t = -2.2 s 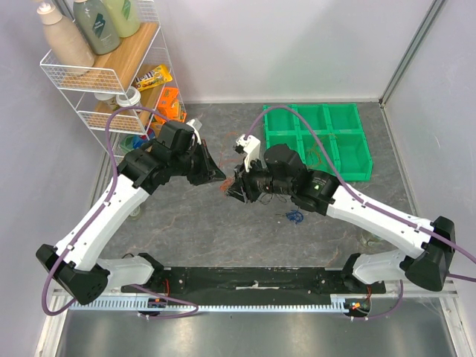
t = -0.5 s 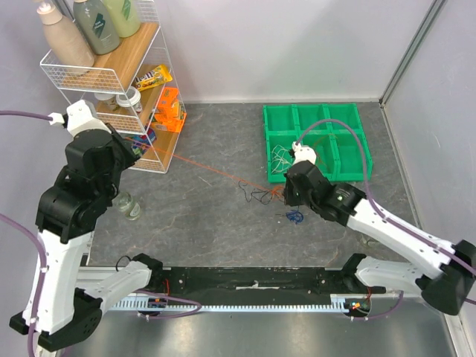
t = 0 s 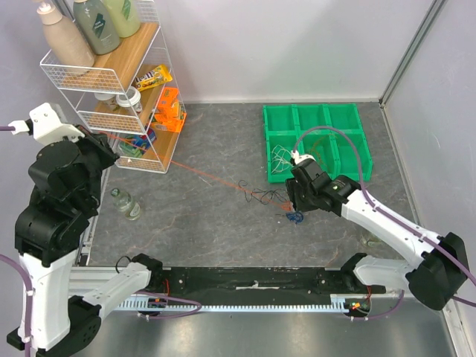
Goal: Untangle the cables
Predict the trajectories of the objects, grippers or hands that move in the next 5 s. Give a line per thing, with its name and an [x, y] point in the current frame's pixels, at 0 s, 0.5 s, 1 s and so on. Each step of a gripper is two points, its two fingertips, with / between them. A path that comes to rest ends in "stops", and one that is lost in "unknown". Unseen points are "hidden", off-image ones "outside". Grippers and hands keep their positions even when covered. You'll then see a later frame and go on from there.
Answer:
orange cable: [212, 177] [205, 159] [205, 153] [202, 150] [206, 203] [230, 222] [245, 234] [243, 237] stops
robot's left gripper: [104, 132]/[104, 132] [94, 128]/[94, 128] [70, 131]/[70, 131] [60, 140]/[60, 140] [157, 151]/[157, 151] [226, 201]/[226, 201] [225, 208]/[225, 208] [231, 211]/[241, 207] [198, 205]/[212, 202] [197, 204]/[210, 200] [198, 202]/[210, 198]
robot's right gripper: [291, 207]/[304, 204] [311, 185]/[332, 185] [320, 172]/[342, 178] [330, 154]/[350, 162] [262, 206]/[276, 198] [233, 202]/[247, 200] [271, 190]/[290, 189] [260, 209]/[276, 202] [246, 220]/[262, 211] [248, 223]/[258, 219] [250, 216]/[250, 216]

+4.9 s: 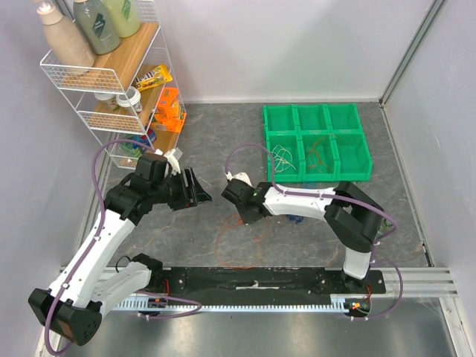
orange cable: [241, 238] [239, 240] [237, 242] [237, 242] [227, 242] [244, 203] [311, 145] [325, 105] [320, 134] [316, 153] [316, 156]
black cable: hidden hidden hidden [266, 196] [266, 196] [269, 195] [280, 190] [275, 195] stops
robot's left gripper: [198, 203]/[210, 198] [201, 201]/[213, 196] [201, 200]/[213, 196] [200, 199]/[213, 195] [200, 197]/[212, 193] [201, 191]/[212, 187] [201, 186]/[212, 183] [202, 187]/[214, 183] [207, 189]/[218, 184] stops
robot's right gripper: [250, 219]/[250, 219] [243, 209]/[243, 209] [237, 227]/[244, 221] [237, 221]/[251, 208] [242, 226]/[243, 224] [258, 177]/[258, 177] [343, 113]/[343, 113] [344, 96]/[344, 96] [346, 119]/[346, 119] [316, 152]/[316, 152] [312, 147]/[330, 147]

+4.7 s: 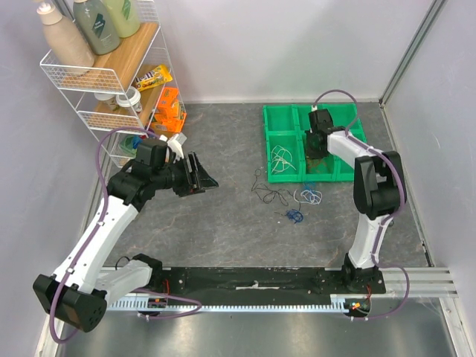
dark blue cable: [295, 216] [295, 216] [292, 216] [275, 207] [252, 193] [250, 186] [252, 179] [247, 184] [245, 185] [235, 190] [228, 199]
robot's left gripper: [206, 189]/[217, 184] [210, 192]/[222, 186] [227, 199]/[240, 194] [235, 197]/[245, 193] [247, 193]/[253, 192] [240, 198]/[241, 198] [226, 191]/[235, 191] [236, 188]/[244, 188] [232, 185]/[232, 185] [206, 183]/[206, 183] [208, 185]/[208, 185]
robot's right gripper: [312, 157]/[312, 157] [307, 161]/[326, 160] [293, 219]/[300, 216] [276, 208]/[276, 208] [251, 195]/[251, 195] [249, 191]/[249, 191] [255, 180]/[255, 180] [248, 188]/[248, 188] [251, 186]/[251, 186] [289, 178]/[290, 177] [247, 191]/[260, 180]

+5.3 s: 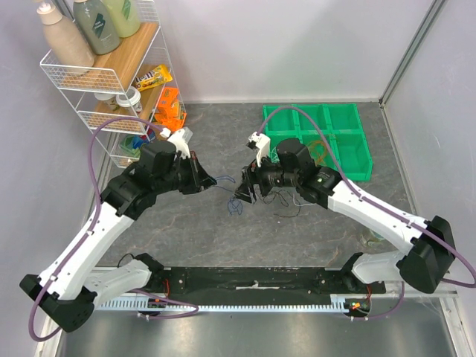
dark blue cable: [231, 197] [239, 193] [255, 164] [279, 131] [283, 126] [283, 126] [283, 126] [283, 126] [283, 126] hidden [283, 126]
black cable: [273, 196] [273, 196] [273, 196] [273, 196] [273, 196] [273, 196] [273, 196] [261, 198] [217, 193] [225, 140] [261, 97]
white cable: [308, 198] [308, 198] [308, 198] [308, 198] [308, 198] [308, 198] [308, 198] [307, 198] [269, 203] [252, 199] [246, 197]
light blue cable: hidden hidden [309, 190] [309, 190] [309, 190] [309, 190] [309, 190] [309, 192] [279, 200] [262, 196] [256, 195]
robot's left gripper: [216, 182]/[216, 182] [219, 180]/[219, 180] [211, 179]/[228, 172] [211, 180]/[228, 174] [201, 180]/[219, 176] [210, 179]/[226, 175] [237, 189]/[249, 182] [231, 189]/[243, 183] [217, 187]/[231, 181] [198, 165]/[212, 161] [196, 166]/[212, 162]
robot's right gripper: [233, 195]/[243, 183] [236, 193]/[237, 193] [258, 163]/[258, 163] [291, 120]/[291, 120] [284, 118]/[284, 118] [276, 122]/[293, 121] [278, 191]/[295, 189] [268, 203]/[269, 204] [224, 199]/[224, 199] [244, 140]/[244, 140] [267, 103]/[267, 103]

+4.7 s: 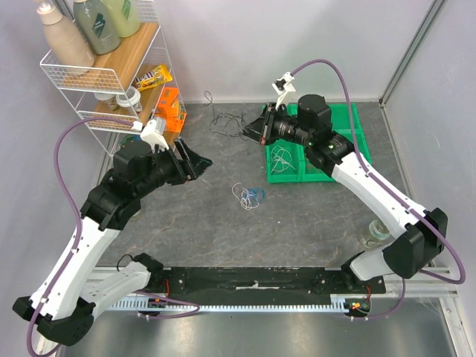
black cable: [228, 121] [279, 83] [306, 95] [300, 117] [305, 117] stops
robot's left gripper: [195, 165]/[210, 161] [199, 167]/[215, 165] [197, 172]/[214, 171] [199, 173]/[216, 171] [200, 173]/[216, 172] [213, 174]/[228, 170] [218, 173]/[233, 169] [217, 175]/[233, 170] stops
robot's right gripper: [239, 131]/[239, 131] [286, 93]/[286, 93] [314, 105]/[314, 105] [301, 123]/[301, 123] [298, 119]/[301, 119] [304, 112]/[317, 114] [318, 118]/[327, 118] [318, 118]/[326, 117] [309, 123]/[315, 121] [305, 119]/[316, 119] [308, 124]/[314, 124]

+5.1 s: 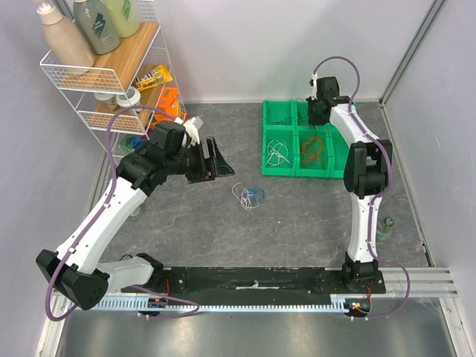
robot's left gripper: [216, 177]/[233, 172] [215, 177]/[232, 173] [213, 179]/[230, 175] [212, 181]/[229, 176] [214, 182]/[230, 176] [220, 189]/[235, 183] [231, 206]/[242, 200] [239, 201]/[248, 197] [242, 205]/[245, 204] [236, 205]/[248, 200] [227, 187]/[237, 182]
robot's right gripper: [311, 124]/[311, 124] [312, 105]/[312, 105] [311, 99]/[311, 99] [312, 110]/[312, 110] [313, 111]/[321, 111] [276, 136]/[289, 135] [264, 204]/[273, 201] [260, 198]/[268, 197] [257, 195]/[264, 193] stops

